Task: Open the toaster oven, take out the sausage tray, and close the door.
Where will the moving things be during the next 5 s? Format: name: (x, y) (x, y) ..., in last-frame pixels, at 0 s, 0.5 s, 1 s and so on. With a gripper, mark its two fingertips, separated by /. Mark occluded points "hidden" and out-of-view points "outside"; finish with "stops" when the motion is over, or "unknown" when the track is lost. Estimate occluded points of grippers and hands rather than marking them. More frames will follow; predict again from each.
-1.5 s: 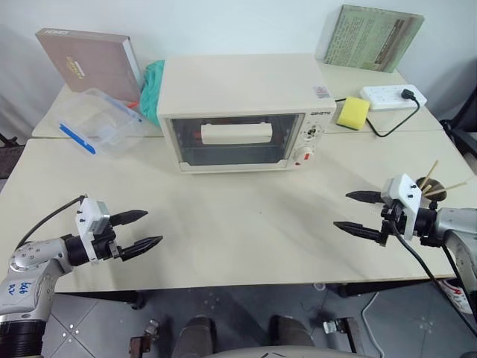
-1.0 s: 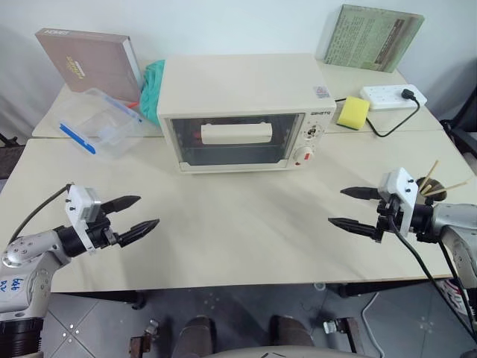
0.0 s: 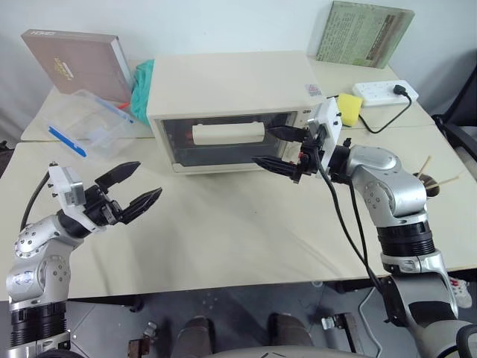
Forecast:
glass oven door with cream handle: (227, 140) (224, 150) (221, 161) (222, 160) (220, 149) (216, 142) (220, 146) (219, 158) (218, 167) (223, 171) (229, 175)
metal baking tray: (227, 128) (224, 129) (220, 129) (220, 129) (219, 129) (215, 130) (219, 129) (215, 130) (211, 131) (213, 131) (220, 130)
cream toaster oven: (235, 111) (231, 111) (228, 111) (228, 111) (227, 111) (223, 111) (227, 111) (223, 111) (219, 112) (221, 110) (230, 110)
red sausage: (209, 135) (206, 135) (203, 135) (203, 135) (202, 136) (198, 136) (201, 135) (198, 137) (195, 138) (197, 137) (203, 136)
left gripper: (141, 163)/(162, 189) (127, 167)/(149, 192) (113, 171)/(135, 196) (127, 166)/(143, 184) (153, 154)/(160, 162) (150, 161)/(151, 164) (134, 160)/(135, 162) (143, 147)/(145, 150) (166, 157)/(168, 160) (182, 164)/(183, 166) (188, 169)/(189, 172)
right gripper: (267, 130)/(252, 159) (256, 147)/(246, 180) (245, 164)/(241, 202) (248, 173)/(242, 210) (252, 166)/(244, 202) (261, 141)/(248, 174) (242, 135)/(239, 170) (244, 154)/(241, 193) (246, 166)/(241, 205) (256, 205)/(254, 238) (271, 203)/(268, 235)

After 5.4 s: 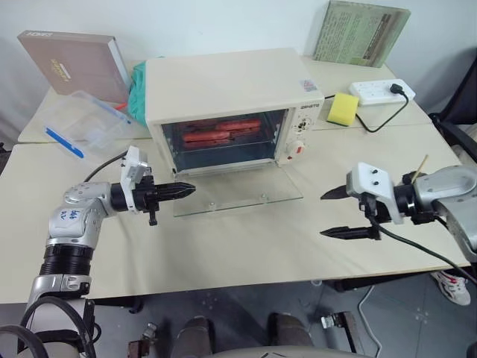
glass oven door with cream handle: (233, 189) (232, 200) (226, 202) (220, 203) (220, 204) (219, 204) (219, 204) (222, 203) (225, 202) (227, 202) (229, 201)
metal baking tray: (223, 129) (222, 129) (216, 130) (211, 131) (209, 131) (208, 132) (209, 142) (214, 151) (221, 166) (225, 184) (218, 187)
cream toaster oven: (233, 110) (232, 110) (224, 110) (218, 110) (217, 111) (215, 111) (215, 111) (219, 111) (222, 110) (225, 110) (228, 110)
red sausage: (206, 136) (205, 136) (199, 137) (194, 138) (193, 139) (192, 140) (195, 152) (200, 162) (208, 179) (214, 199) (207, 205)
red sausage: (238, 125) (237, 125) (231, 125) (226, 126) (225, 127) (224, 128) (228, 138) (234, 147) (241, 160) (245, 175) (239, 175)
red sausage: (200, 122) (199, 122) (193, 123) (187, 124) (185, 125) (183, 126) (184, 130) (188, 138) (194, 154) (195, 172) (182, 175)
left gripper: (195, 186)/(196, 189) (197, 205)/(197, 207) (185, 201)/(186, 203) (168, 192)/(171, 196) (156, 186)/(164, 196) (143, 181)/(157, 196) (124, 178)/(145, 200) (120, 178)/(140, 198) (124, 178)/(142, 198) (136, 186)/(150, 201) (155, 198)/(162, 203)
right gripper: (320, 198)/(320, 233) (289, 156)/(285, 190) (247, 145)/(246, 161) (218, 142)/(219, 148) (218, 143)/(220, 147) (219, 143)/(220, 146) (221, 153)/(222, 156) (227, 163)/(228, 166) (237, 178)/(237, 181) (243, 193)/(244, 196) (238, 196)/(240, 199)

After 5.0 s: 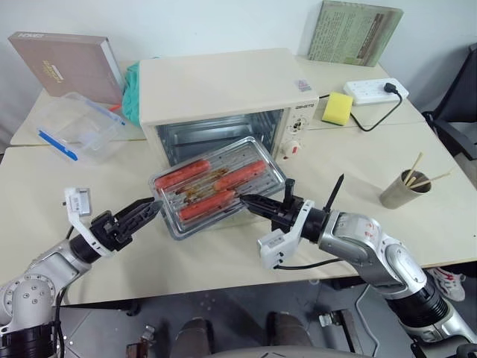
glass oven door with cream handle: (229, 201) (229, 201) (229, 201) (229, 201) (229, 201) (229, 201) (231, 201) (235, 201) (235, 201) (233, 201) (231, 179)
metal baking tray: (218, 187) (217, 188) (216, 188) (218, 193) (221, 194) (214, 199) (177, 216) (138, 225) (110, 232) (72, 217) (74, 207)
red sausage: (207, 205) (206, 206) (206, 207) (207, 211) (210, 214) (206, 218) (181, 241) (153, 250) (134, 256) (99, 239) (101, 226)
red sausage: (239, 175) (239, 175) (239, 175) (241, 181) (246, 184) (240, 190) (206, 203) (177, 212) (154, 216) (114, 198) (115, 189)
red sausage: (182, 175) (180, 175) (179, 176) (183, 179) (187, 180) (182, 188) (143, 207) (102, 223) (72, 238) (32, 231) (37, 220)
left gripper: (155, 198)/(162, 203) (169, 198)/(168, 209) (178, 195)/(172, 213) (183, 198)/(182, 203) (186, 200)/(185, 204) (183, 206)/(183, 210) (148, 225)/(148, 228) (110, 242)/(112, 245) (83, 257)/(85, 259) (45, 246)/(48, 249) (51, 235)/(53, 238)
right gripper: (238, 196)/(240, 199) (239, 197)/(240, 200) (239, 197)/(241, 200) (240, 202)/(241, 205) (238, 200)/(243, 220) (250, 209)/(257, 250) (278, 198)/(282, 237) (295, 196)/(296, 215) (302, 201)/(302, 206) (288, 199)/(288, 201) (279, 180)/(279, 182)

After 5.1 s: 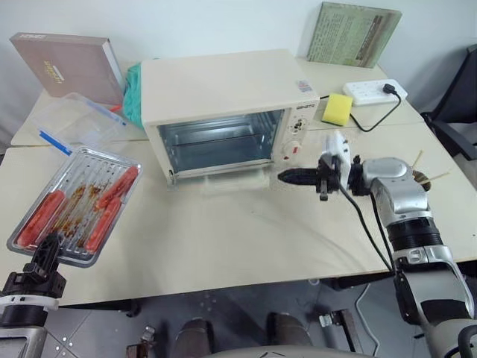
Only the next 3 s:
glass oven door with cream handle: (230, 174) (223, 146) (223, 141) (228, 140) (234, 139) (236, 139) (217, 143)
metal baking tray: (77, 206) (77, 212) (132, 246) (196, 247) (238, 228) (239, 231) (227, 234)
cream toaster oven: (228, 111) (224, 110) (224, 110) (231, 109) (238, 110) (241, 111) (217, 112)
red sausage: (103, 225) (102, 231) (143, 270) (192, 267) (228, 241) (233, 243) (221, 246)
red sausage: (118, 187) (118, 195) (177, 236) (234, 243) (273, 223) (272, 225) (259, 225)
red sausage: (41, 218) (40, 223) (97, 239) (165, 227) (210, 207) (214, 211) (201, 216)
left gripper: (54, 233)/(57, 236) (53, 237)/(55, 239) (101, 257)/(102, 260) (160, 244)/(160, 247) (204, 221)/(203, 224) (209, 216)/(200, 225) (179, 225)/(171, 230)
right gripper: (278, 175)/(278, 177) (266, 124)/(266, 127) (282, 158)/(282, 161) (299, 183)/(299, 186) (309, 194)/(310, 197) (310, 195)/(310, 198) (320, 198)/(320, 200)

